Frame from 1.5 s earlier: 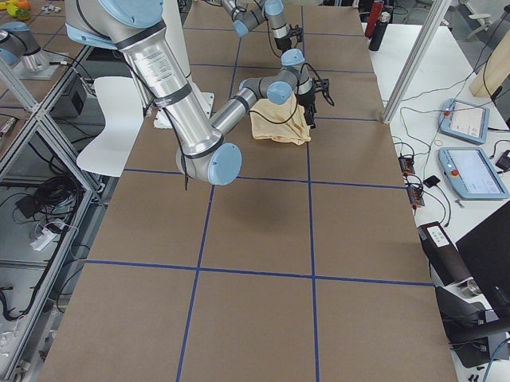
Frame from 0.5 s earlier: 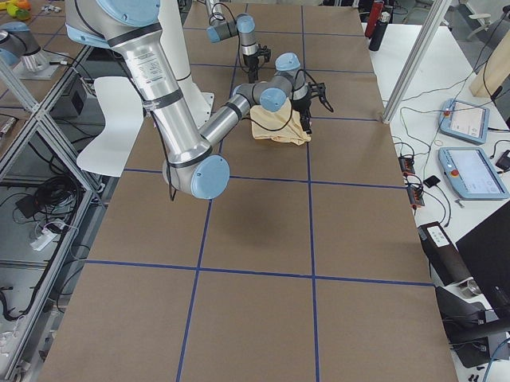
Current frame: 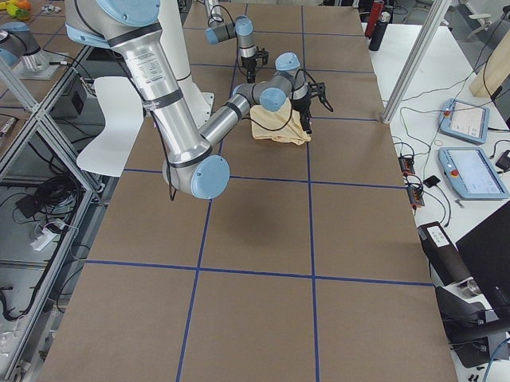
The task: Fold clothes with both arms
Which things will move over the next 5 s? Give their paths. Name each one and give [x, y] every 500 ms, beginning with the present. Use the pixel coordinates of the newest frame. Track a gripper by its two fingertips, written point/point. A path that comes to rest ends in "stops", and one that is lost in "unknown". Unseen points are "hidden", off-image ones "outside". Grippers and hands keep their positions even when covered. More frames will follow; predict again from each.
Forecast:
pale yellow shirt: [280, 118] [283, 113] [286, 107] [293, 101] [312, 94] stops
robot's left gripper: [254, 87]/[253, 90] [254, 89]/[254, 89] [272, 80]/[272, 80] [305, 67]/[305, 67] [339, 72]/[339, 72] [345, 64]/[344, 69] [338, 54]/[335, 63] stops
robot's right gripper: [309, 118]/[309, 133] [309, 119]/[309, 133] [309, 119]/[309, 134] [308, 119]/[309, 133] [308, 118]/[309, 133] [308, 113]/[307, 127] [310, 97]/[305, 110] [301, 99]/[297, 109] [297, 104]/[294, 111] [295, 106]/[293, 112] [295, 108]/[293, 113]

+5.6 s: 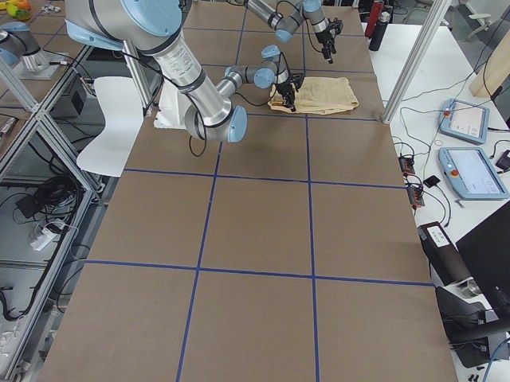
pale yellow shirt: [313, 95] [312, 97] [304, 106] [299, 110] [296, 112] [292, 115] stops
robot's right gripper: [294, 111]/[294, 111] [293, 111]/[293, 111] [286, 121]/[286, 121] [273, 127]/[273, 127] [271, 122]/[270, 128] [275, 110]/[274, 120] [272, 115]/[272, 124] [272, 120]/[272, 122] [271, 122]/[271, 122] [269, 131]/[269, 131] [271, 129]/[271, 133]

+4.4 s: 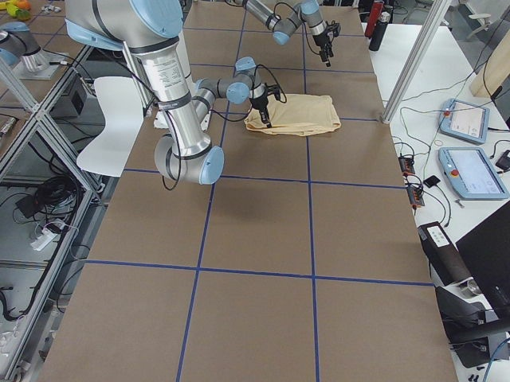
robot's left gripper: [332, 58]/[329, 67] [331, 58]/[328, 67] [327, 59]/[324, 67] [298, 63]/[294, 70] [265, 82]/[263, 89] [260, 89]/[258, 96] [260, 93]/[259, 98] [260, 94]/[259, 98] [260, 94]/[259, 98] [257, 96]/[256, 100] [256, 98]/[256, 98]
robot's right gripper: [270, 127]/[270, 127] [269, 132]/[269, 133] [277, 116]/[277, 127] [273, 111]/[273, 125] stops

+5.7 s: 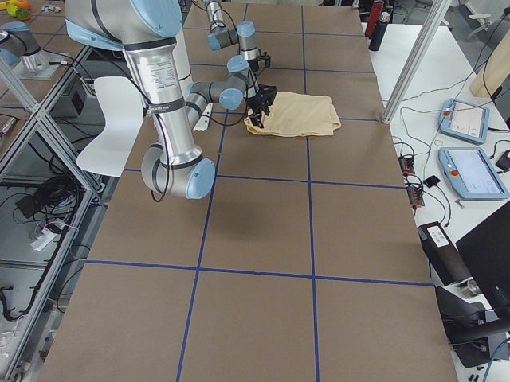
pale yellow shirt: [292, 114] [292, 114] [292, 114] [292, 114] [292, 113] [292, 113] [291, 113] [290, 111] [281, 110] [265, 110] [268, 111]
robot's left gripper: [256, 96]/[256, 96] [256, 96]/[256, 96] [256, 96]/[256, 96] [256, 96]/[256, 96] [256, 96]/[256, 96] [256, 96]/[256, 96] [256, 96]/[256, 96] [255, 94]/[255, 94] [249, 87]/[249, 87] [228, 79]/[228, 79] [237, 75]/[237, 75]
robot's right gripper: [268, 113]/[262, 128] [270, 118]/[265, 132] [270, 123]/[267, 133] [269, 125]/[267, 135] [269, 125]/[267, 133] [268, 126]/[266, 132] [266, 129]/[266, 129] [266, 127]/[266, 128] [258, 121]/[257, 121] [235, 109]/[235, 109] [245, 107]/[245, 108]

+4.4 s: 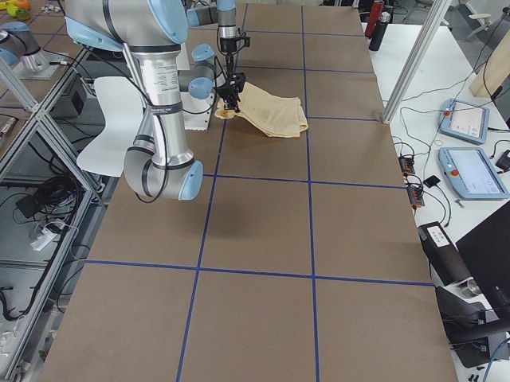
pale yellow shirt: [264, 110] [267, 111] [271, 112] [275, 113] [281, 114] [284, 115] [284, 115] stops
robot's left gripper: [232, 81]/[232, 81] [231, 76]/[231, 76] [256, 75]/[256, 75] [274, 77]/[274, 77] [287, 83]/[287, 83] [294, 77]/[294, 81] [300, 61]/[297, 70] [300, 60]/[296, 68] [299, 58]/[296, 67] stops
robot's right gripper: [239, 112]/[239, 112] [239, 107]/[239, 107] [261, 107]/[261, 108] [279, 109]/[279, 110] [295, 113]/[295, 113] [308, 110]/[307, 116] [293, 92]/[291, 105] [275, 104]/[275, 108] [284, 107]/[284, 107] [308, 107]/[308, 107] [320, 103]/[320, 103]

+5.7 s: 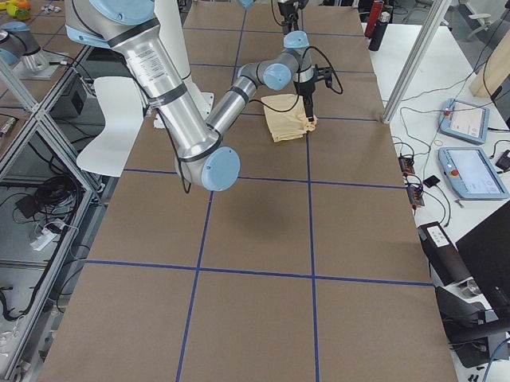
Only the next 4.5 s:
robot's left gripper: [297, 31]/[291, 41] outside/[297, 7] outside outside stops
robot's right gripper: [310, 109]/[311, 122] [298, 157]/[303, 175] [271, 228]/[275, 255] [260, 250]/[260, 279] [259, 251]/[260, 280] [256, 254]/[256, 284] [256, 255]/[256, 284] [258, 253]/[258, 282] stops

